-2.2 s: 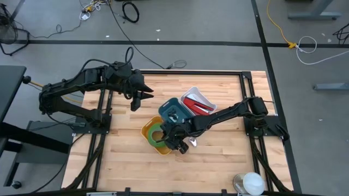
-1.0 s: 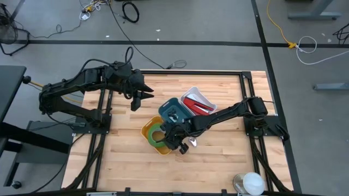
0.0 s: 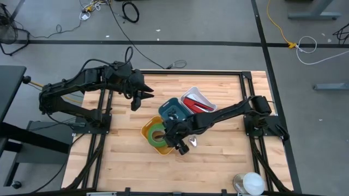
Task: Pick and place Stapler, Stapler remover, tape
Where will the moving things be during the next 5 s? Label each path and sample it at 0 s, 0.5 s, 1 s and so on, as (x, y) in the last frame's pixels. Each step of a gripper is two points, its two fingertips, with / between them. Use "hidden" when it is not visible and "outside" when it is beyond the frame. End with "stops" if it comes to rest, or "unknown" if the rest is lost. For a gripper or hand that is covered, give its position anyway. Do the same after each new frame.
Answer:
green tape roll: (158, 135) (158, 135) (158, 135) (158, 134) (159, 127) (166, 111) (168, 101) (170, 92) (171, 84) stops
robot's left gripper: (153, 91)/(154, 96) (154, 90)/(154, 95) (154, 90)/(154, 95) (154, 90)/(154, 95) (154, 90)/(155, 94) (157, 86)/(158, 91) (160, 81)/(161, 86) (162, 70)/(163, 81) (163, 68)/(163, 79) (165, 70)/(165, 81) (173, 74)/(174, 85)
robot's right gripper: (168, 147)/(164, 139) (166, 148)/(162, 140) (165, 148)/(161, 142) (164, 146)/(162, 143) (163, 140)/(161, 136) (167, 124)/(166, 120) (168, 105)/(168, 100) (169, 101)/(170, 95) (169, 98)/(170, 93) stops

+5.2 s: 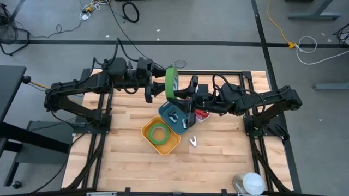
green tape roll: (172, 83) (171, 85) (169, 87) (169, 88) (169, 90) (168, 90) (168, 91) (166, 99) (162, 108) (160, 118) (160, 126)
robot's left gripper: (173, 74)/(174, 85) (174, 78)/(173, 90) (174, 75)/(173, 91) (174, 75)/(173, 88) (173, 78)/(173, 85) (173, 78)/(174, 83) (174, 79)/(174, 83) (173, 81)/(173, 86) (167, 94)/(167, 98) (163, 108)/(162, 112) (163, 116)/(163, 120)
robot's right gripper: (168, 98)/(168, 93) (168, 99)/(168, 94) (168, 100)/(168, 95) (167, 103)/(167, 98) (167, 104)/(167, 99) (167, 105)/(167, 100) (167, 108)/(167, 99) (177, 107)/(177, 93) (184, 102)/(185, 90) (184, 102)/(185, 92) (184, 103)/(185, 93)

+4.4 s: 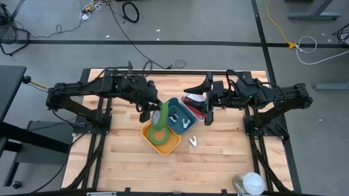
green tape roll: (160, 116) (160, 125) (160, 130) (159, 132) stops
robot's left gripper: (163, 105)/(163, 109) (163, 115)/(163, 119) (164, 121)/(163, 125) (162, 123)/(161, 127) (162, 123)/(161, 126) (163, 121)/(160, 128) (162, 122)/(159, 129) (167, 117)/(165, 124) (165, 112)/(164, 118) stops
robot's right gripper: (184, 101)/(185, 91) (184, 103)/(185, 93) (184, 104)/(185, 94) (184, 105)/(185, 95) (184, 105)/(185, 96) (184, 105)/(185, 96) (184, 105)/(185, 96) (188, 111)/(189, 102) (193, 118)/(194, 110) (197, 136)/(197, 128) (199, 142)/(201, 136)

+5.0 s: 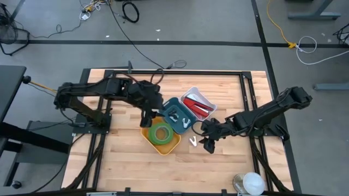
white staple remover: (193, 142) (193, 142) (193, 142) (193, 141) (193, 141) (193, 141) (190, 140) (186, 138) (184, 125) (181, 119) (179, 121)
robot's left gripper: (165, 110)/(164, 116) (165, 107)/(164, 113) (165, 107)/(164, 113) (165, 107)/(164, 113) (163, 107)/(162, 113) (164, 107)/(162, 113) (164, 107)/(162, 113) (164, 107)/(163, 113) (157, 101)/(157, 102) (150, 96)/(150, 96) (150, 95)/(150, 95)
robot's right gripper: (199, 142)/(201, 136) (196, 145)/(198, 140) (194, 142)/(198, 137) (194, 140)/(197, 136) (195, 139)/(196, 137) (195, 139)/(195, 139) (192, 142)/(192, 142) (186, 135)/(186, 135) (182, 122)/(182, 122) (183, 112)/(183, 112) (180, 113)/(180, 113)

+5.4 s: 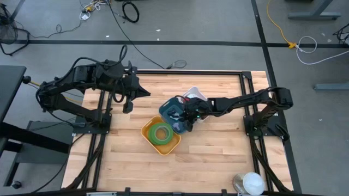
robot's right gripper: (179, 121)/(180, 117) (175, 115)/(175, 114) (173, 114)/(173, 114) (172, 115)/(172, 115) (171, 118)/(171, 117) (186, 119)/(186, 119) (205, 122)/(205, 122) (210, 120)/(210, 120) (214, 119)/(214, 119) (216, 118)/(216, 118) (219, 114)/(219, 114)

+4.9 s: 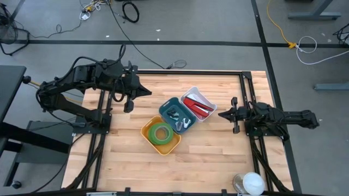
robot's left gripper: (151, 93)/(151, 94) (151, 93)/(151, 94) (151, 93)/(151, 94) (151, 93)/(151, 94) (152, 93)/(152, 93) (155, 90)/(155, 91) (154, 92)/(154, 93) (141, 96)/(141, 97) (139, 103)/(138, 104) (130, 105)/(130, 106) (122, 104)/(122, 104)

